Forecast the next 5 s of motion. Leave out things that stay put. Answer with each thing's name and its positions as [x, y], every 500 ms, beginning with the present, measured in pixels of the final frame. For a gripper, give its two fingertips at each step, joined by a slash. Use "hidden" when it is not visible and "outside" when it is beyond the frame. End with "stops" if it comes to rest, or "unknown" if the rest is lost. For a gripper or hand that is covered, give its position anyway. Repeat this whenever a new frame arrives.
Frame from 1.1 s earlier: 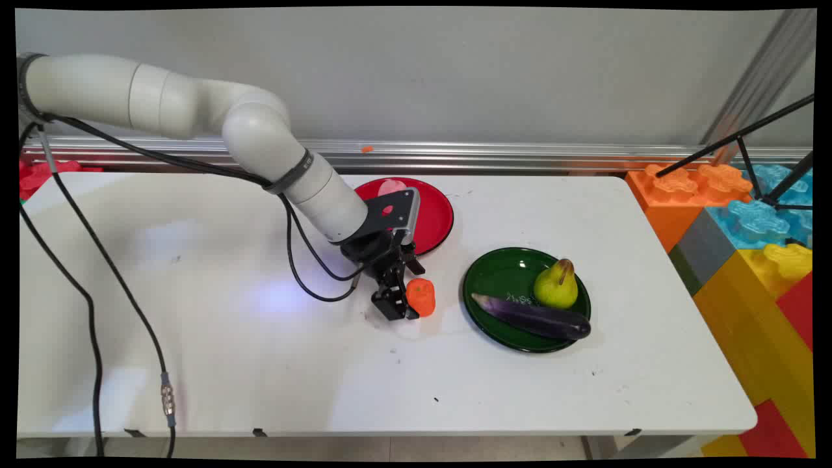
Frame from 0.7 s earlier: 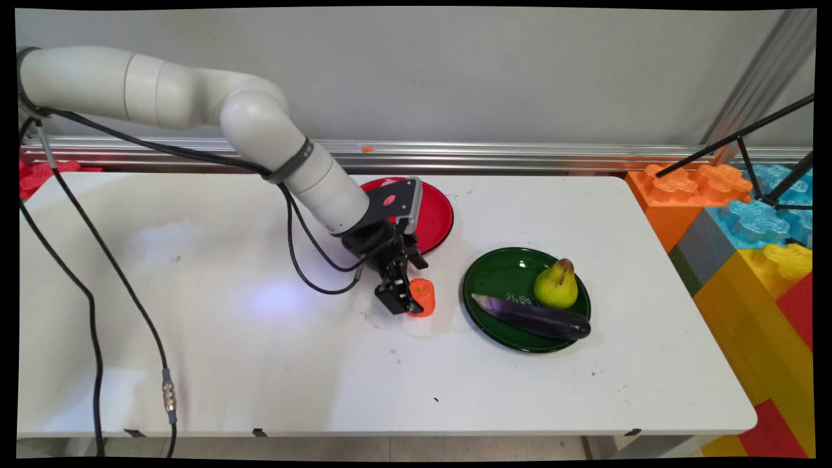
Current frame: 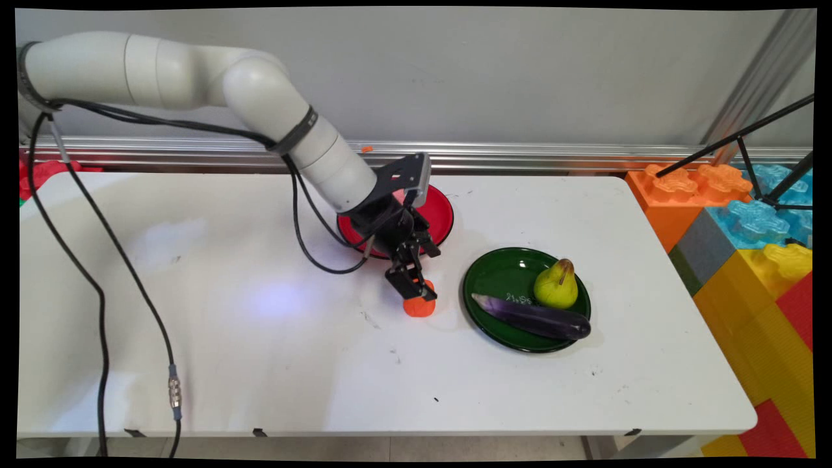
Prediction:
purple eggplant: [534, 319] [534, 319] [534, 319] [534, 319] [534, 319] [534, 318] [534, 317] [536, 317] [542, 307] [539, 298] [497, 302]
black two-finger gripper: [433, 298]/[438, 254] [462, 291]/[470, 247] [494, 304]/[504, 259] [503, 313]/[515, 269] [512, 322]/[527, 279] [520, 330]/[537, 290] [526, 325]/[534, 303] [529, 324]/[536, 303] [535, 312]/[541, 293] [531, 301]/[538, 283] [489, 306]/[496, 287]

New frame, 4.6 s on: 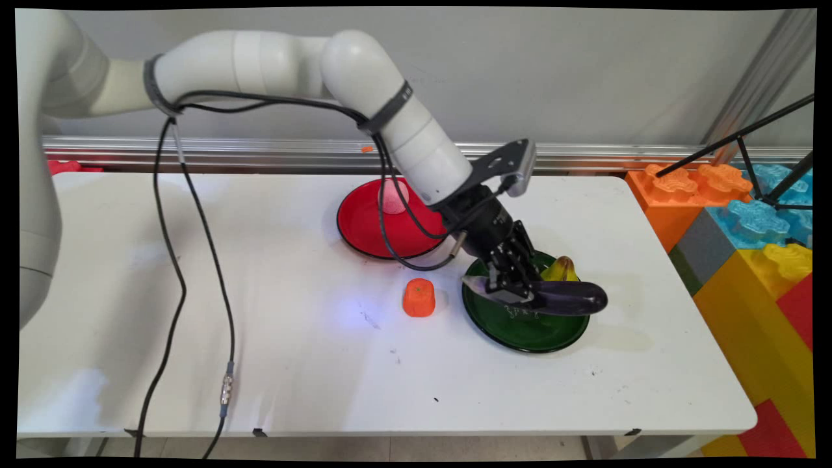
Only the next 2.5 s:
purple eggplant: [538, 296] [487, 304] [447, 315] [423, 331] [399, 348] [389, 349]
black two-finger gripper: [530, 299]/[537, 281] [478, 307]/[486, 288] [437, 319]/[446, 300] [413, 337]/[423, 317] [389, 355]/[400, 335] [373, 373]/[395, 333]

